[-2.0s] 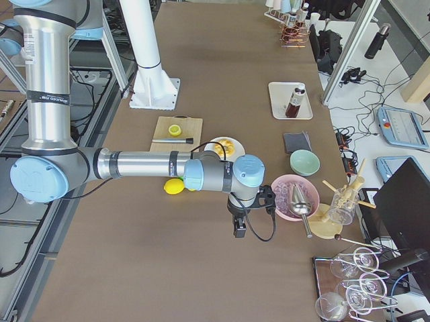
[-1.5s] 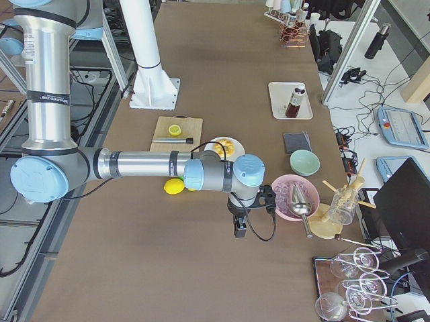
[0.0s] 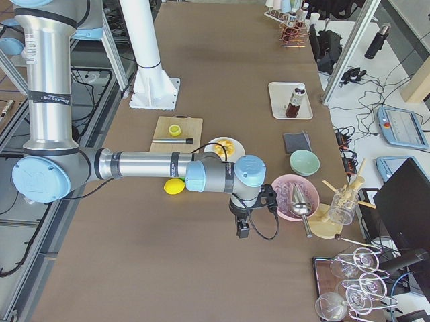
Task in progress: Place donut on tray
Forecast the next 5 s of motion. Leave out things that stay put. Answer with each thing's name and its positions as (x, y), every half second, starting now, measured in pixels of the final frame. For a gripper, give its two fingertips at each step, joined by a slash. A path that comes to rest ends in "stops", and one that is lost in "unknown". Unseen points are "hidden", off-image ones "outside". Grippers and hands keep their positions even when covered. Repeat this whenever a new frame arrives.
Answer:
white plate with donut: (224, 154) (224, 154) (224, 154) (224, 154) (224, 154) (224, 153) (224, 151) (232, 125) (241, 96) (243, 73) (239, 54)
robot's left gripper: outside outside outside outside outside outside outside outside outside (253, 1)/(252, 3) (249, 10)/(249, 12)
robot's right gripper: (235, 210)/(239, 234) (249, 205)/(257, 227) (251, 180)/(257, 199) (242, 157)/(243, 174) (228, 159)/(227, 176) (225, 166)/(224, 176) (224, 167)/(224, 168) (234, 146)/(234, 147) (243, 109)/(243, 110) (234, 73)/(234, 74) (228, 52)/(228, 52)

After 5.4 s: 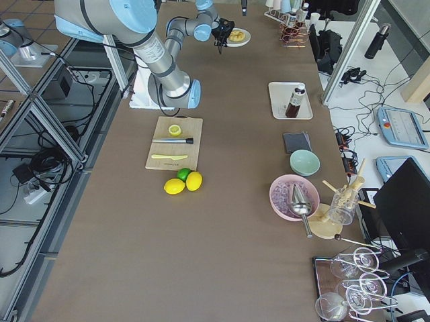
white plate with donut: (236, 38) (238, 34) (239, 31) (239, 30) (239, 29) (240, 31) (243, 35) (247, 41) (266, 56) (282, 70) (290, 79)
robot's left gripper: (245, 15)/(244, 16) (240, 18)/(239, 19) (238, 20)/(237, 20) (237, 21)/(236, 22) (237, 22)/(236, 22) (236, 22)/(236, 22) (237, 23)/(237, 23) (242, 34)/(242, 34) (258, 48)/(258, 48) (272, 61)/(272, 62) (280, 75)/(280, 75)
robot's right gripper: (227, 46)/(226, 47) (228, 40)/(228, 41) (228, 40)/(228, 40) (228, 38)/(228, 39) (228, 38)/(228, 38) (228, 38)/(228, 38) (231, 31)/(227, 39) (238, 37)/(233, 50) (253, 69)/(251, 83) (265, 108)/(266, 123) (264, 146)/(269, 163)

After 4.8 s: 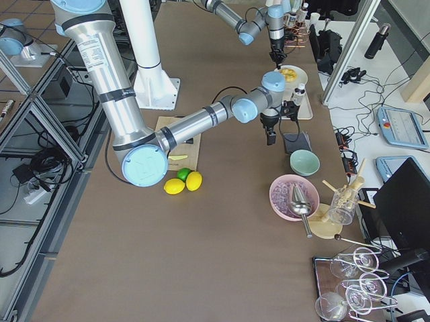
white plate with donut: (290, 76) (290, 82) (290, 88) (290, 91) stops
robot's left gripper: (278, 69)/(278, 69) (281, 78)/(281, 78) (278, 74)/(284, 77) (262, 52)/(266, 58) (251, 24)/(252, 30) (246, 2)/(245, 8) outside outside stops
robot's right gripper: (265, 129)/(269, 144) (262, 165)/(268, 184) (261, 182)/(267, 202) (253, 201)/(256, 223) (245, 225)/(244, 249) (240, 230)/(237, 255) (240, 230)/(237, 255) (241, 228)/(238, 252) stops

